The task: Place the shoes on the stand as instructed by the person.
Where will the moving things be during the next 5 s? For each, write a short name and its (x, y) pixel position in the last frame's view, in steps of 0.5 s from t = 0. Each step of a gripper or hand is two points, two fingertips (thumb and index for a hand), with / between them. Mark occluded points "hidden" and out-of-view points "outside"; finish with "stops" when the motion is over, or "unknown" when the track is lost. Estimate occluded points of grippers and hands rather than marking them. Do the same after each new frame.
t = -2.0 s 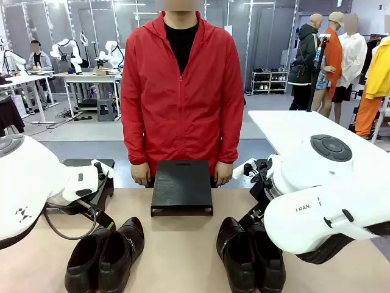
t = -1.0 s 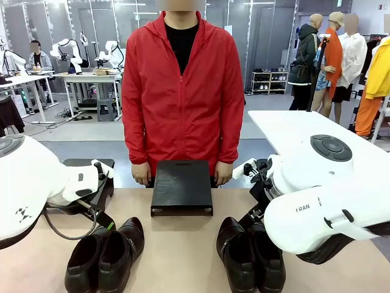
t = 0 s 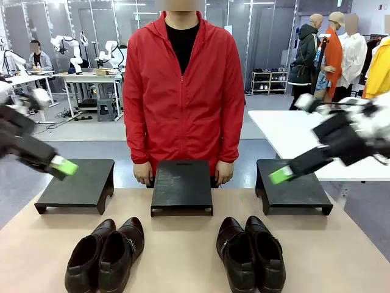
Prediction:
hand on the left: (152, 179)/(149, 185) (154, 179)/(151, 185) (155, 179)/(153, 185) (156, 176)/(153, 181) (142, 145)/(139, 149) (104, 63)/(98, 64) (119, 130)/(102, 138) (115, 145)/(94, 155) (116, 142)/(95, 151) (119, 139)/(98, 146) (121, 137)/(100, 144)
hand on the right: (216, 179)/(218, 185) (218, 179)/(219, 185) (221, 181)/(222, 186) (226, 182)/(227, 186) (228, 183)/(230, 188) (215, 186)/(217, 191) (212, 183)/(214, 187) (211, 182)/(213, 187) (213, 184)/(216, 189) (223, 186)/(225, 190) (227, 187)/(230, 192)
robot's left gripper: (81, 174)/(73, 177) outside outside outside outside outside outside outside outside (26, 182)/(4, 205) (73, 217)/(37, 223)
robot's right gripper: (281, 180)/(267, 182) (373, 194)/(380, 180) outside outside stops

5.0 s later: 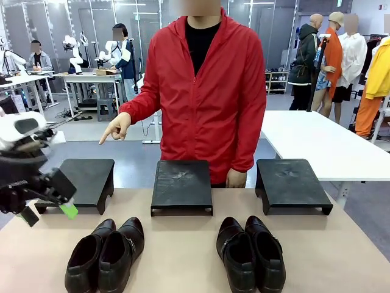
pair of black leather shoes: (104, 256) (104, 256) (104, 256) (104, 256) (104, 256) (104, 256) (102, 248) (73, 208) (48, 179) (47, 176) (50, 175)
robot's left gripper: (73, 217)/(37, 223) (96, 226)/(61, 227) (110, 239)/(75, 241) (116, 246)/(82, 249) (103, 259)/(100, 260) (104, 260)/(101, 260) (103, 253)/(101, 254) (73, 210)/(70, 210) (44, 179)/(41, 179) (44, 180)/(41, 180) (44, 182)/(41, 182)

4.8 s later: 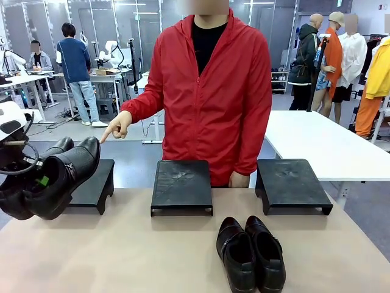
pair of black leather shoes: (48, 179) (54, 169) (63, 164) (69, 164) (71, 169) (72, 170) (72, 176) stops
hand on the left: (121, 136)/(101, 143) (121, 134)/(101, 140) (121, 129)/(99, 132) (121, 126)/(98, 129) (121, 126)/(99, 131) (123, 127)/(101, 132) (130, 128)/(109, 133) (144, 153)/(143, 159) (175, 165)/(173, 171) (185, 169)/(182, 175) (166, 173)/(162, 179)
hand on the right: (229, 187)/(232, 192) (229, 187)/(231, 192) (228, 187)/(231, 192) (228, 187)/(230, 192) (226, 186)/(229, 191) (226, 185)/(229, 190) (230, 185)/(232, 189) (236, 184)/(238, 189) (248, 181)/(249, 187) (248, 181)/(249, 187) (238, 182)/(239, 187)
robot's left gripper: (44, 182)/(42, 182) (47, 176)/(45, 175) (63, 166)/(61, 166) (65, 169)/(63, 169) (69, 172)/(67, 172) (72, 174)/(65, 173) (80, 170)/(59, 168) (79, 167)/(56, 164) (77, 170)/(53, 168) stops

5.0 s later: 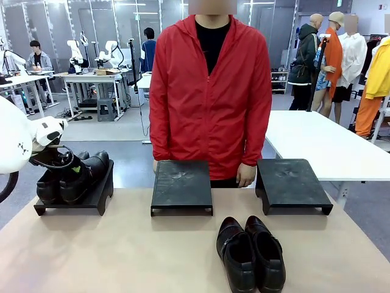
hand on the left: (166, 173)/(162, 179) (156, 178)/(153, 183) (153, 183)/(149, 188) (152, 186)/(149, 191) (153, 188)/(150, 192) (154, 189)/(151, 193) (146, 186)/(143, 192) (144, 186)/(141, 191) (147, 186)/(143, 192) (151, 185)/(148, 190) (156, 184)/(153, 189)
hand on the right: (238, 182)/(239, 187) (226, 181)/(228, 187) (221, 180)/(223, 185) (227, 150)/(232, 150) (240, 101)/(250, 95) (253, 52)/(268, 39) (247, 118)/(266, 122) (243, 137)/(262, 147) (242, 136)/(260, 147) (244, 135)/(262, 146) (247, 134)/(264, 146)
robot's left gripper: (77, 170)/(54, 168) (61, 163)/(36, 163) outside outside outside outside stops
robot's right gripper: outside outside outside outside outside outside outside outside outside (365, 188)/(344, 164) (320, 200)/(291, 186)

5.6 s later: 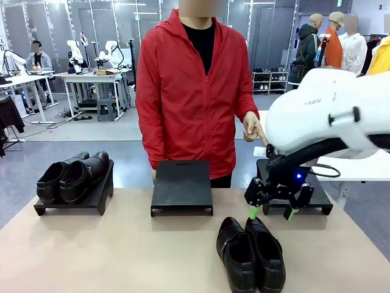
pair of black leather shoes: (252, 255) (252, 255) (252, 255) (252, 255) (252, 255) (252, 255) (252, 255) (251, 255) (251, 255) (253, 254) (259, 249)
robot's right gripper: (286, 219)/(253, 216) (273, 227)/(241, 227) (270, 239)/(238, 241) (271, 244)/(239, 245) (269, 252)/(237, 252) (269, 261)/(238, 263) (260, 265)/(241, 267) (252, 266)/(250, 266) stops

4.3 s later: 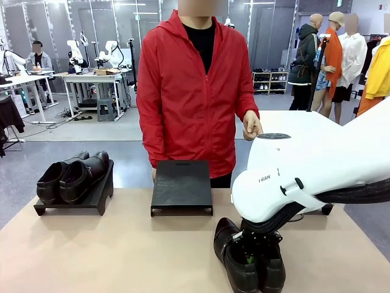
pair of black leather shoes: (250, 256) (257, 251) (263, 246) (302, 216) (328, 190) (324, 183) (324, 184) (317, 178) (305, 170) (297, 167) (292, 170)
hand on the right: (249, 132)/(266, 145) (248, 131)/(265, 145) (248, 131)/(264, 145) (246, 128)/(263, 142) (244, 125)/(261, 139) (242, 122)/(259, 135) (242, 121)/(260, 134) (240, 121)/(258, 135) stops
robot's right gripper: (253, 264)/(250, 265) (253, 264)/(250, 265) (260, 257)/(257, 257) (313, 224)/(310, 224) (335, 190)/(332, 190) (327, 190)/(325, 190) (328, 192)/(325, 192) (322, 183)/(319, 183) (307, 175)/(305, 175) (300, 173)/(298, 173) (295, 177)/(293, 177)

